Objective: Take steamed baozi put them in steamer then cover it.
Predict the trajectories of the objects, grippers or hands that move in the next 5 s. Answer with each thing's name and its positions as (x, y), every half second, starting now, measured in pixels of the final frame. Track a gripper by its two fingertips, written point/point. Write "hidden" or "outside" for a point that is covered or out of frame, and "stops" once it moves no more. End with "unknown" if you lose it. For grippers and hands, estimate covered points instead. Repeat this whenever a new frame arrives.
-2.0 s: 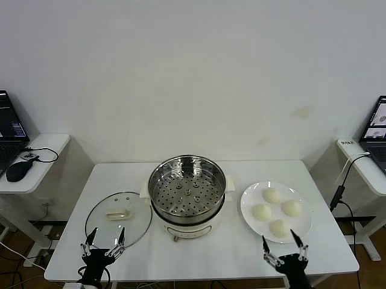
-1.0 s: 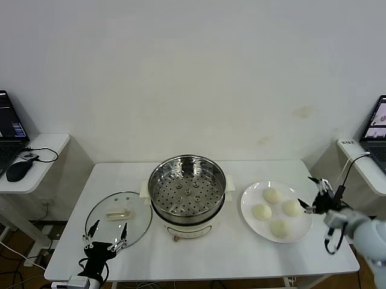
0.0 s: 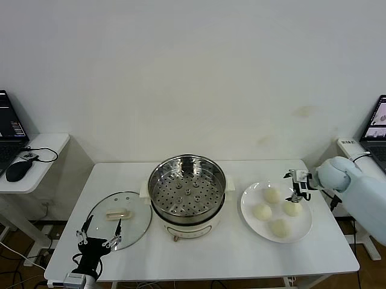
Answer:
white baozi: (272, 195) (272, 195) (272, 195) (272, 192) (272, 189) (256, 182) (229, 171) (203, 160) (188, 166) (186, 171) (186, 173)
robot's left gripper: (93, 216)/(120, 220) (92, 216)/(119, 220) (90, 214)/(118, 218) (89, 214)/(117, 219) (88, 213)/(116, 218) (91, 213)/(118, 218) (88, 212)/(116, 217) (81, 211)/(109, 215) stops
robot's right gripper: (282, 182)/(283, 202) (278, 187)/(280, 206) (275, 187)/(277, 205) (275, 191)/(276, 203) (275, 185)/(276, 198) (264, 160)/(267, 174) (228, 146)/(234, 160) (194, 155)/(204, 166) (184, 163)/(196, 171) (179, 167)/(194, 175) (183, 155)/(201, 168)

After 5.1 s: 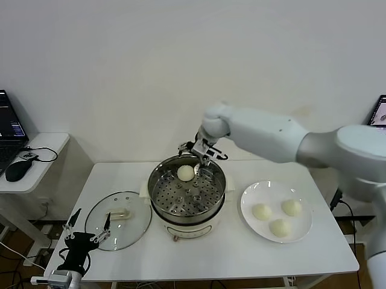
white baozi: (262, 211) (262, 211) (262, 211) (262, 211) (262, 211) (262, 210) (262, 209) (264, 193) (241, 160) (197, 165) (172, 179)
robot's left gripper: (80, 209)/(109, 213) (81, 207)/(110, 211) (83, 209)/(111, 214) (79, 210)/(107, 215) (76, 211)/(104, 215) (74, 211)/(103, 216) (74, 211)/(102, 216) (75, 209)/(104, 213) (76, 207)/(104, 212) (69, 204)/(99, 209) (70, 205)/(99, 209)
robot's right gripper: (188, 151)/(205, 166) (228, 153)/(238, 176) (265, 178)/(271, 201) (274, 194)/(279, 216) (268, 201)/(273, 222) (261, 203)/(265, 222) (261, 205)/(263, 215) (261, 180)/(264, 193) (229, 153)/(231, 166) (187, 163)/(189, 177) (170, 176)/(172, 189)

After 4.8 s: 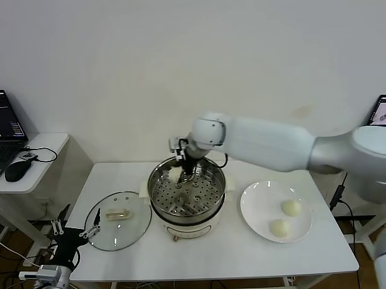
white baozi: (177, 175) (166, 185) stops
white baozi: (280, 228) (280, 228) (280, 228) (280, 228) (280, 228) (280, 228) (280, 228) (280, 228) (280, 228) (282, 224) (269, 185)
robot's left gripper: (69, 205)/(99, 209) (69, 205)/(99, 209) (69, 204)/(99, 208) (74, 203)/(103, 208) (77, 205)/(106, 211) (78, 209)/(107, 214) (76, 211)/(104, 216) (75, 211)/(103, 216) (75, 211)/(103, 217) (73, 210)/(102, 215) (74, 207)/(103, 212)
robot's right gripper: (175, 172)/(177, 185) (166, 180)/(167, 193) (175, 169)/(179, 191) (214, 158)/(222, 181) (263, 175)/(273, 199) (283, 201)/(292, 225) (283, 213)/(292, 236) (281, 215)/(288, 237) (279, 220)/(284, 237) (281, 217)/(285, 231) (267, 174)/(271, 189)

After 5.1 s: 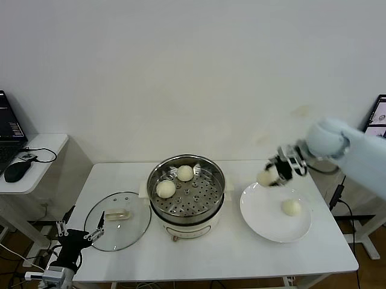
white baozi: (267, 178) (215, 170) (200, 179) (193, 191) (186, 204) stops
robot's left gripper: (74, 206)/(103, 212) (69, 204)/(99, 209) (63, 203)/(93, 207) (63, 204)/(94, 208) (63, 205)/(93, 208) (63, 202)/(94, 206) (69, 200)/(99, 205) (71, 201)/(101, 206) (70, 205)/(100, 210) (66, 206)/(96, 211) (66, 207)/(96, 212)
robot's right gripper: (258, 165)/(263, 181) (206, 161)/(213, 176) (181, 181)/(192, 193) (180, 193)/(194, 202) (178, 198)/(196, 208) (190, 170)/(209, 186) (247, 157)/(258, 179) (287, 182)/(295, 204) (297, 195)/(304, 216) (291, 197)/(297, 217) (291, 200)/(295, 217)

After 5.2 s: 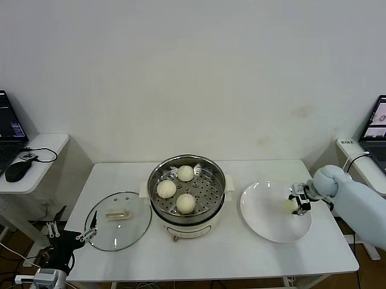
white baozi: (291, 206) (290, 195) (259, 162) (218, 164) (200, 177) (203, 185) stops
robot's left gripper: (66, 207)/(96, 212) (66, 205)/(97, 210) (69, 203)/(100, 208) (73, 203)/(103, 208) (72, 204)/(102, 209) (72, 204)/(102, 209) (70, 203)/(100, 207) (70, 204)/(100, 209) (74, 208)/(104, 213) (78, 203)/(100, 216) (98, 206)/(105, 222)
robot's right gripper: (290, 201)/(293, 214) (291, 187)/(294, 201) (255, 155)/(257, 170) (212, 158)/(213, 173) (202, 175)/(203, 189) (207, 179)/(208, 194) (209, 169)/(208, 191) (215, 156)/(209, 179) (238, 142)/(220, 160) (301, 165)/(275, 172) (331, 187)/(302, 189)

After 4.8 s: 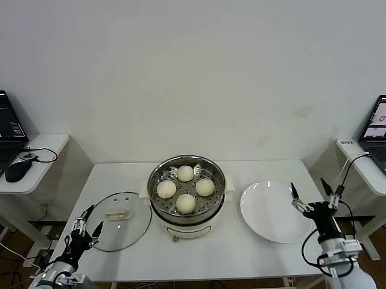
glass lid with cream handle: (118, 221) (118, 221) (118, 221) (119, 220) (119, 220) (119, 219) (115, 217) (99, 207) (94, 191) (118, 181) (149, 182)
robot's left gripper: (92, 206)/(102, 222) (104, 203)/(109, 219) (108, 197)/(112, 212) (109, 194)/(113, 210) (111, 194)/(116, 208) (115, 197)/(117, 203) (114, 201)/(114, 202) (94, 188)/(95, 190) (82, 168)/(82, 169) (112, 159)/(113, 161) (145, 159)/(145, 161)
robot's right gripper: (321, 180)/(293, 183) (338, 195)/(308, 195) (343, 201)/(312, 201) (341, 204)/(311, 204) (340, 206)/(309, 206) (333, 207)/(304, 208) (331, 208)/(302, 209) (330, 209)/(300, 209) (321, 211)/(292, 213) (307, 214)/(280, 217) (305, 215)/(278, 217)

